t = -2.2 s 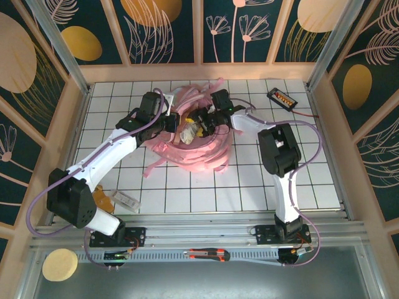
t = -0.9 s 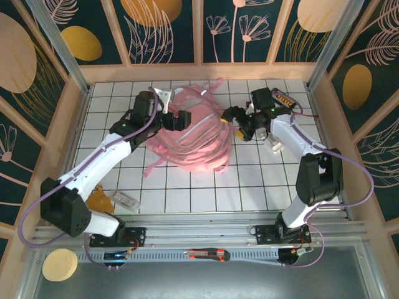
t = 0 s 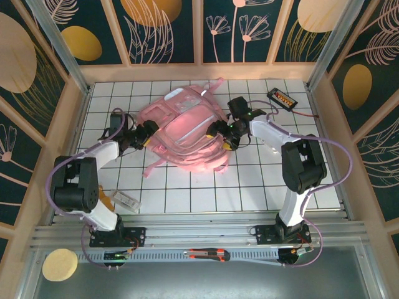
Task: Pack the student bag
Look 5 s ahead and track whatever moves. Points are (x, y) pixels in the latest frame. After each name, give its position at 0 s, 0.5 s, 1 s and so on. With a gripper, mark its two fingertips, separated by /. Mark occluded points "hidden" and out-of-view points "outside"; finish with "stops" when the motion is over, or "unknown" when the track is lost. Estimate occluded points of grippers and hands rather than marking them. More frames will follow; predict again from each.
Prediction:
robot's left gripper: (149, 138)/(157, 128) (153, 136)/(159, 126) (152, 128)/(157, 120) (156, 121)/(156, 121) (157, 129)/(157, 128) (160, 124)/(160, 124) (157, 124)/(157, 124) (158, 131)/(158, 131) stops
robot's right gripper: (209, 137)/(222, 146) (211, 137)/(224, 146) (215, 137)/(226, 145) (219, 129)/(229, 136) (226, 115)/(239, 121) (191, 150)/(203, 149) (184, 160)/(192, 158) (197, 144)/(206, 144) (198, 143)/(208, 143) (188, 152)/(198, 151) (189, 149)/(198, 148)

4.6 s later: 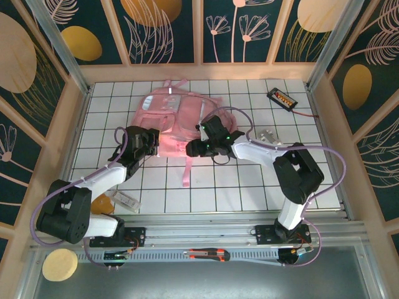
robot's left gripper: (159, 133)/(159, 132) (160, 132)/(161, 131) (162, 132)/(162, 131) (162, 133)/(162, 133) (162, 137)/(162, 136) (157, 136)/(157, 136) (148, 135)/(148, 134) (145, 132)/(148, 118) (164, 142)/(165, 130) (172, 139)/(172, 134) (173, 136)/(173, 136)
robot's right gripper: (188, 152)/(198, 151) (189, 148)/(198, 148) (189, 146)/(196, 145) (193, 142)/(195, 142) (200, 142)/(201, 142) (206, 141)/(206, 141) (206, 141)/(207, 140) (198, 144)/(199, 144) (191, 144)/(191, 144) (187, 147)/(187, 147) (191, 146)/(191, 146)

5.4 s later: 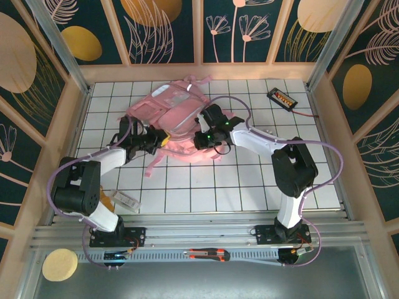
robot's left gripper: (168, 137)/(168, 137) (165, 134)/(165, 134) (159, 132)/(159, 132) (159, 130)/(159, 130) (148, 133)/(155, 117) (163, 141)/(163, 122) (166, 138)/(166, 128) (166, 136)/(166, 136) (160, 140)/(160, 140) (151, 140)/(151, 140) (155, 134)/(155, 133)
robot's right gripper: (197, 145)/(198, 145) (195, 145)/(195, 145) (204, 140)/(204, 140) (202, 140)/(202, 140) (190, 143)/(190, 143) (184, 144)/(184, 144) (179, 146)/(179, 146) (178, 147)/(178, 147) (183, 146)/(183, 146) (194, 149)/(195, 149) (169, 145)/(177, 144)

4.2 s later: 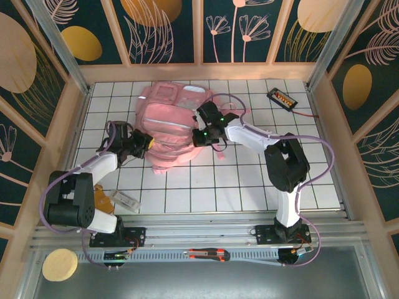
robot's left gripper: (152, 140)/(152, 140) (152, 137)/(152, 137) (158, 131)/(158, 130) (160, 129)/(160, 129) (161, 128)/(161, 128) (162, 129)/(162, 129) (163, 128)/(163, 128) stops
robot's right gripper: (195, 143)/(195, 143) (176, 152)/(182, 150) (170, 144)/(178, 143) (172, 144)/(180, 143) (178, 142)/(178, 142) (187, 146)/(187, 146) (177, 140)/(186, 139) (174, 140)/(183, 140) (173, 136)/(180, 137) (171, 130)/(177, 132) (167, 127)/(173, 129)

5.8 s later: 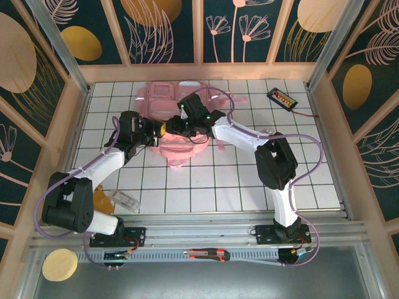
pink backpack: (177, 119) (178, 119) (178, 120) (183, 120) (180, 121) (178, 124) (175, 127) stops
robot's left gripper: (165, 126)/(165, 126) (166, 127)/(166, 127) (166, 132)/(166, 132) (161, 125)/(161, 125) (172, 138)/(175, 125) (178, 145)/(178, 136) (173, 143)/(173, 143) (170, 144)/(170, 143) (167, 145)/(168, 141) (157, 149)/(167, 133) (140, 125)/(158, 113)
robot's right gripper: (168, 129)/(175, 131) (176, 132)/(177, 132) (204, 139)/(204, 139) (224, 125)/(224, 125) (205, 136)/(205, 136) (188, 147)/(188, 147) (194, 145)/(194, 145) (210, 127)/(210, 127) (208, 127)/(216, 126) (214, 108)/(227, 104) (200, 125)/(210, 111)

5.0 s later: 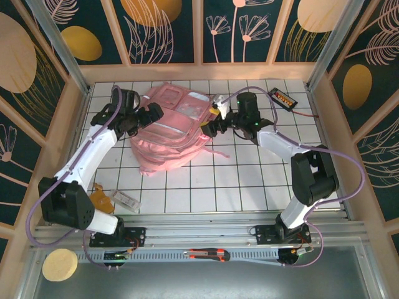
pink backpack: (173, 128) (173, 128) (173, 128) (173, 128) (173, 128) (173, 128) (174, 128) (175, 131) (179, 134) (181, 134) (183, 135)
robot's left gripper: (140, 125)/(158, 114) (144, 128)/(160, 115) (147, 130)/(162, 116) (147, 133)/(162, 119) (147, 135)/(161, 121) (147, 135)/(160, 121) (146, 134)/(160, 120) (134, 132)/(152, 121) (146, 140)/(154, 133) (153, 138)/(155, 136) (154, 136)/(155, 134)
robot's right gripper: (200, 125)/(210, 111) (199, 132)/(207, 117) (194, 142)/(199, 126) (188, 140)/(192, 126) (185, 143)/(189, 131) (186, 140)/(187, 136) (187, 140)/(187, 140) (192, 145)/(192, 145) (196, 148)/(196, 148) (191, 156)/(191, 156) (188, 157)/(188, 157)

